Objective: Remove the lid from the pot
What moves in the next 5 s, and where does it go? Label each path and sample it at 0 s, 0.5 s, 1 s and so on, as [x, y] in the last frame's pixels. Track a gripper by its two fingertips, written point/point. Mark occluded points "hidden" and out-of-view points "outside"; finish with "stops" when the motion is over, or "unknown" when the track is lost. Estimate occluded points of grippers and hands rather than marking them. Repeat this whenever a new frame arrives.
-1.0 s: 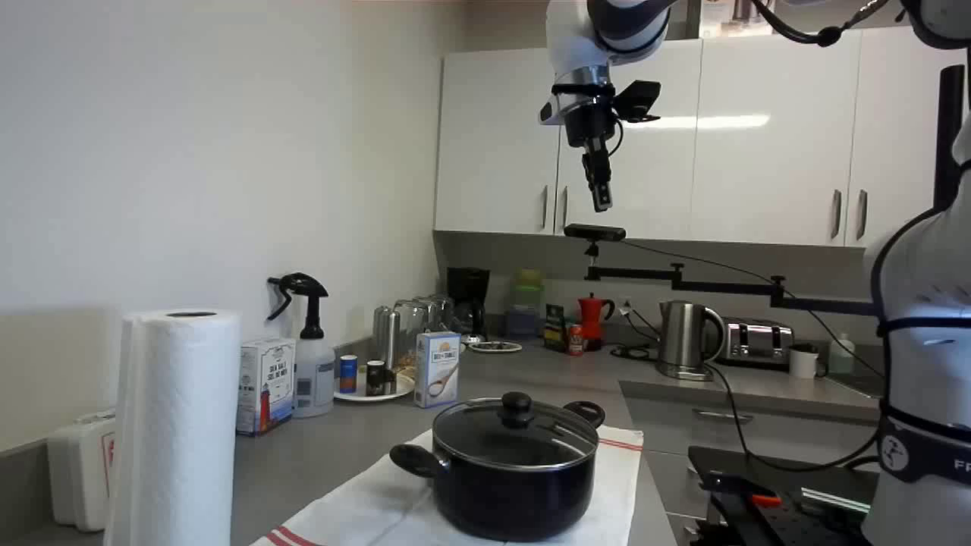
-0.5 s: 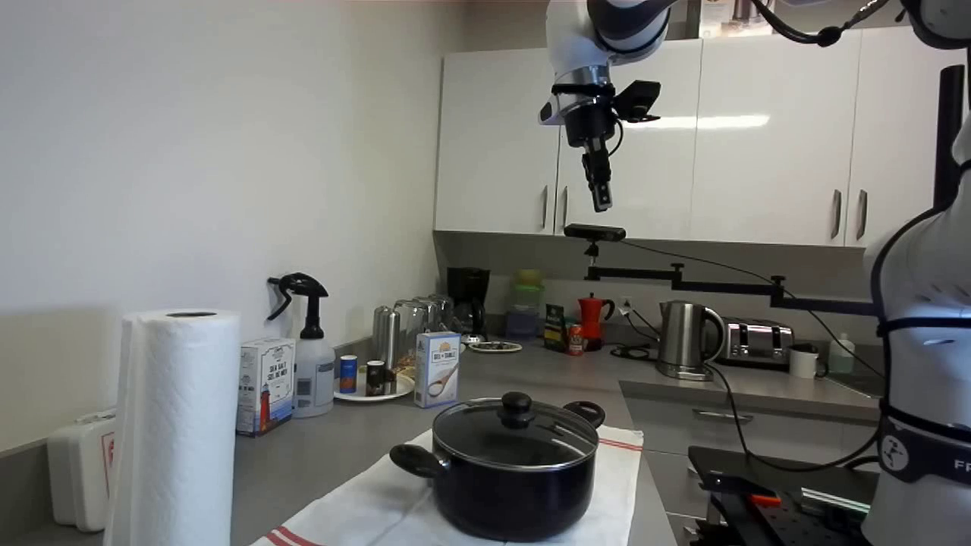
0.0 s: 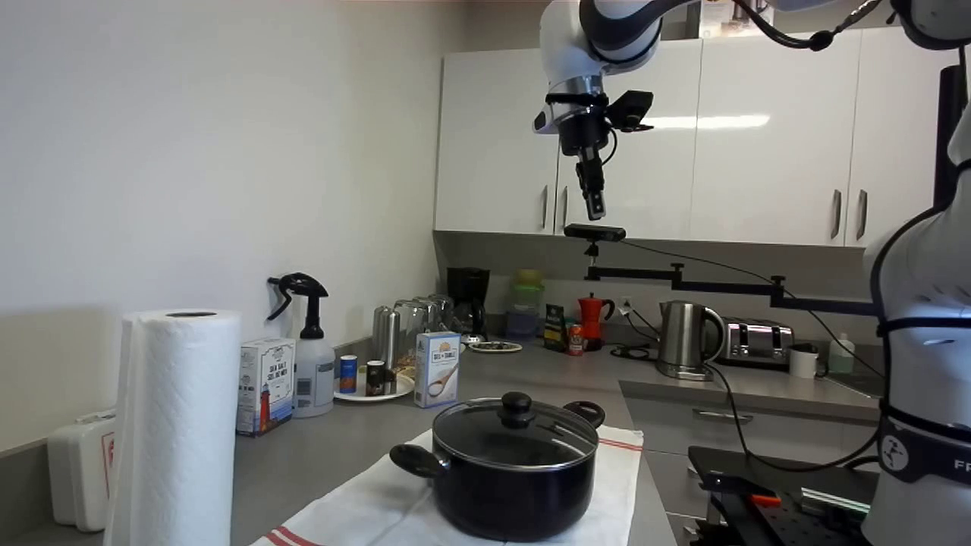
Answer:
glass pot lid with black knob: [514, 431] [514, 431] [514, 431] [514, 431] [514, 431] [514, 431] [514, 431] [514, 430] [510, 414] [502, 418] [487, 454]
gripper: [595, 220]/[598, 219] [565, 267]/[566, 271] [534, 317]/[533, 326] [521, 356]/[523, 370] [516, 377]/[519, 394] [519, 390]/[522, 410] [518, 402]/[520, 415] [517, 402]/[519, 414] [512, 385]/[516, 396] [503, 382]/[512, 394] [483, 401]/[502, 416]

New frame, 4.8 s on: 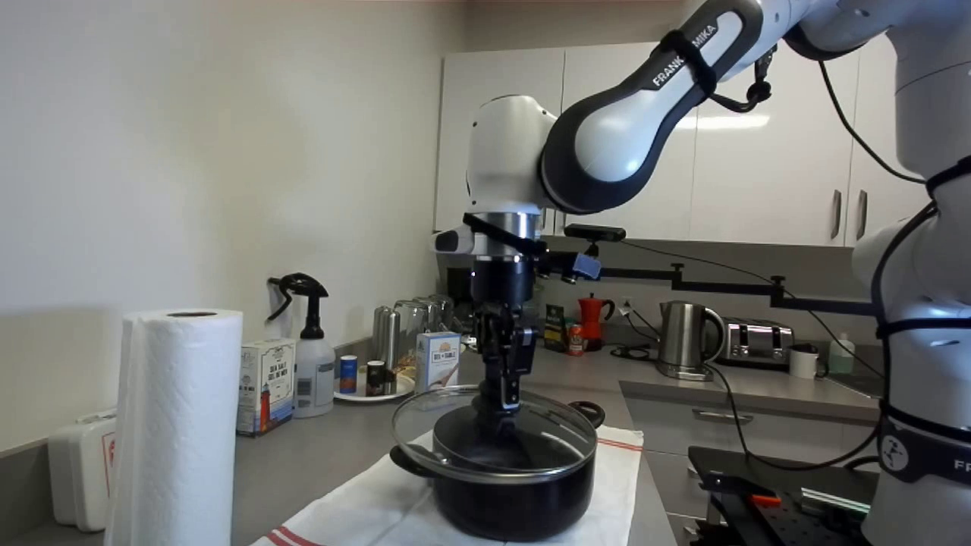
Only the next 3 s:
glass pot lid with black knob: [495, 432] [476, 486] [461, 531] [450, 544] hidden hidden [437, 544]
gripper: [492, 391]/[507, 405] [468, 426]/[494, 444] [451, 495]/[487, 517] [430, 544]/outside outside outside [394, 539]/outside

